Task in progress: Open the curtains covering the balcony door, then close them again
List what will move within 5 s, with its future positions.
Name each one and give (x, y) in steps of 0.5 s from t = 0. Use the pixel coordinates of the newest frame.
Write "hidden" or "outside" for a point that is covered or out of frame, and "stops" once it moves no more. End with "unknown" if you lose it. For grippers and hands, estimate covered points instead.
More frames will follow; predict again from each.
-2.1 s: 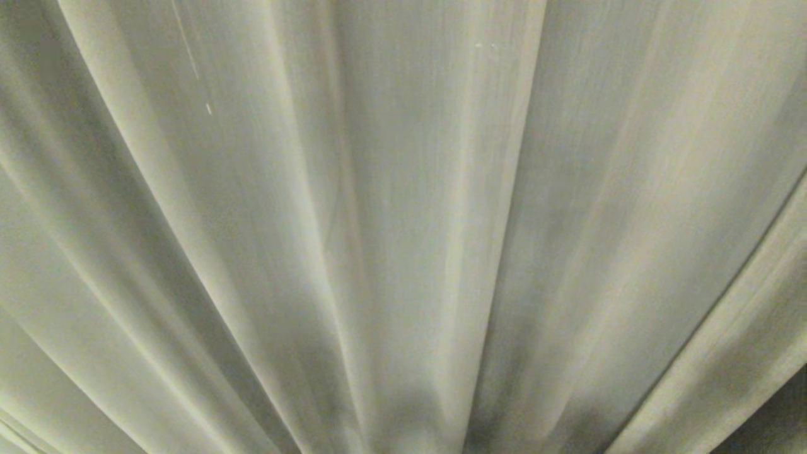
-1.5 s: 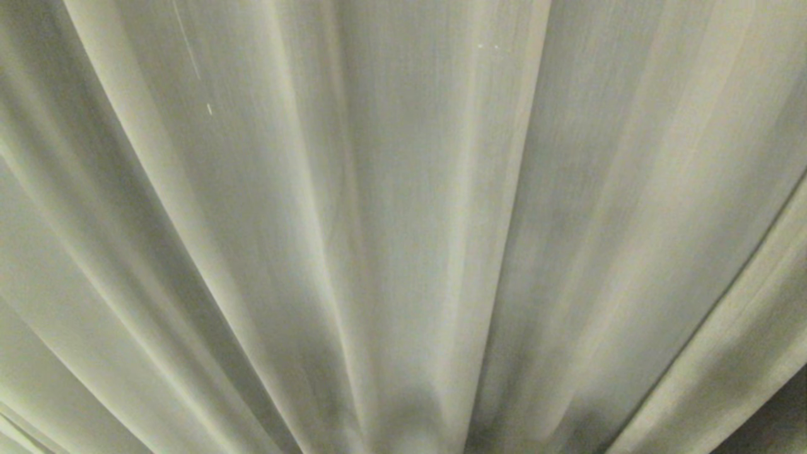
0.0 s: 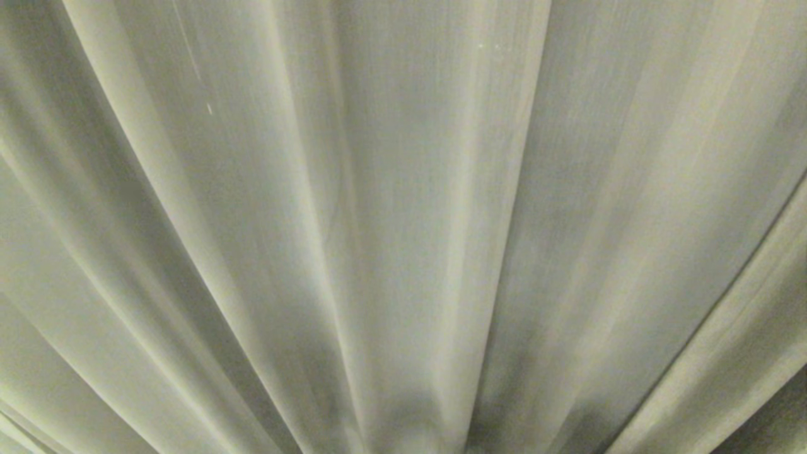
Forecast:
beige fabric curtain: (740, 366) (740, 366) (740, 365) (739, 362) (737, 358) (733, 349) (728, 334) (723, 319) (719, 285) (702, 267) (669, 252)

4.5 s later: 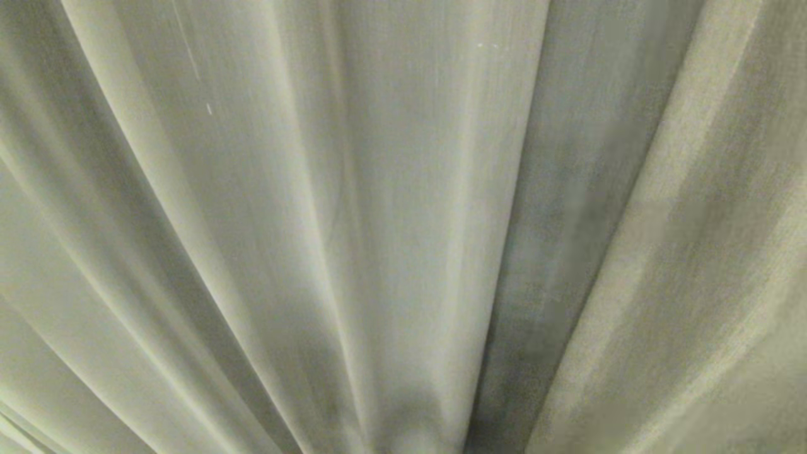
beige fabric curtain: (701, 266) (667, 251) (634, 237) (611, 232) (596, 228) (588, 227) (585, 227) (573, 224) (560, 222) (549, 221) (536, 219)
robot's right gripper: outside outside outside (450, 46) (406, 49) (385, 65) (387, 64) (351, 43) (323, 50) (285, 64) (255, 78)

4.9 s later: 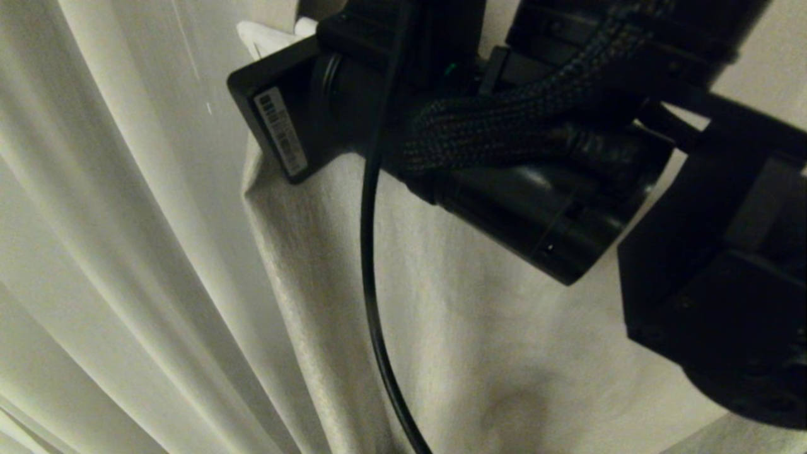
beige fabric curtain: (538, 219) (529, 218) (522, 217) (522, 217) (514, 215) (509, 214) (530, 218) (598, 238) (674, 280) (706, 303) (731, 322)
robot's right gripper: (262, 74) (237, 91) (221, 102) (221, 100) (200, 124) (184, 143) (236, 102) (420, 97) (643, 128) (801, 183) outside

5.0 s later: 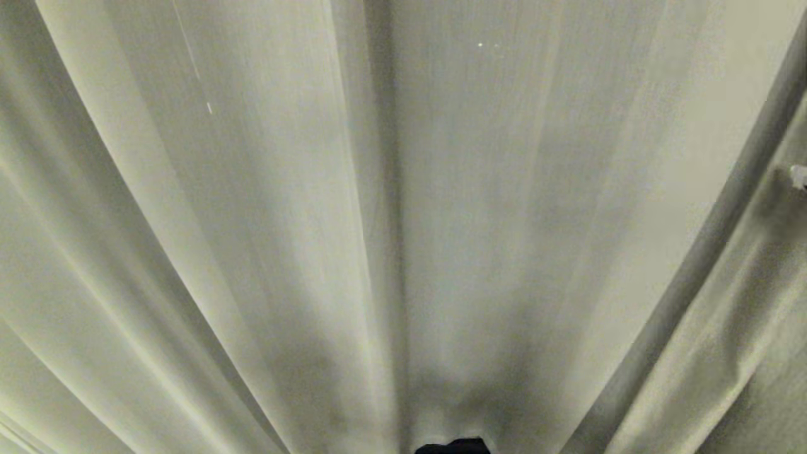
beige fabric curtain: (731, 322) (734, 344) (733, 340) (738, 355) (741, 366) (740, 364) (737, 358) stops

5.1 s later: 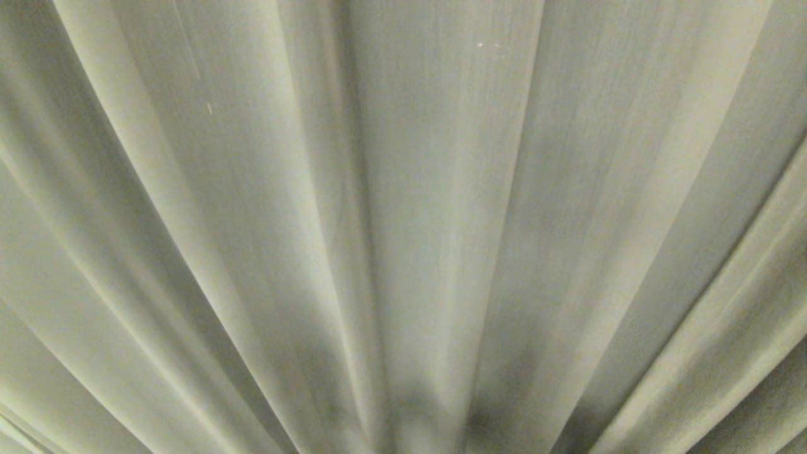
beige fabric curtain: (736, 352) (732, 344) (731, 340) (730, 335) (724, 307) (713, 288) (701, 277) (690, 265) (683, 259) stops
robot's right gripper: outside outside outside outside outside outside outside outside (648, 12) (659, 16) (724, 10)

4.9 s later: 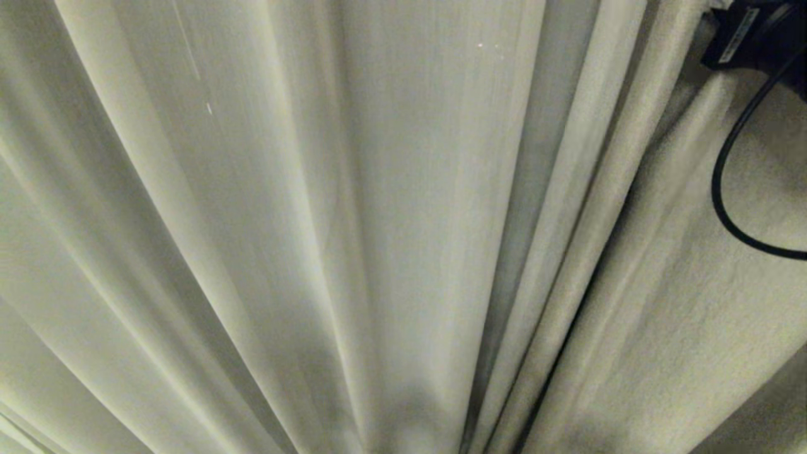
beige fabric curtain: (681, 255) (680, 250) (665, 240) (612, 226) (532, 214) (481, 208) (445, 213) (423, 218) (413, 222) (407, 225) (404, 227)
robot's right gripper: (715, 11) (735, 3) (775, 6) outside outside outside outside outside outside outside outside

